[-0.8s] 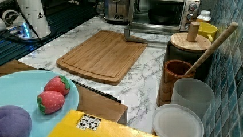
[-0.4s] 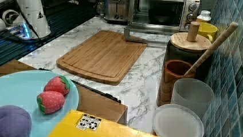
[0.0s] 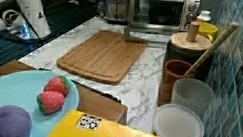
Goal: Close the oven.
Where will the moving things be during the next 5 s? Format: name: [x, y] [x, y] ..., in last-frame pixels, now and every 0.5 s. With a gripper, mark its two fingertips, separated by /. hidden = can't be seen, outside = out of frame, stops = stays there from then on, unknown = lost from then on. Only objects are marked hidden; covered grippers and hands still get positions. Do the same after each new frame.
toaster oven glass door: [153, 33] [153, 33] [153, 33] [153, 33] [153, 33] [153, 33] [153, 33] [152, 33] [153, 30] [154, 25] [155, 20]
robot gripper: outside outside outside [150, 25]/[152, 23] [150, 31]/[152, 29] [150, 37]/[153, 35] [151, 39]/[154, 38] [151, 40]/[155, 39] [152, 38]/[155, 37] [153, 29]/[156, 28] [154, 20]/[157, 19]

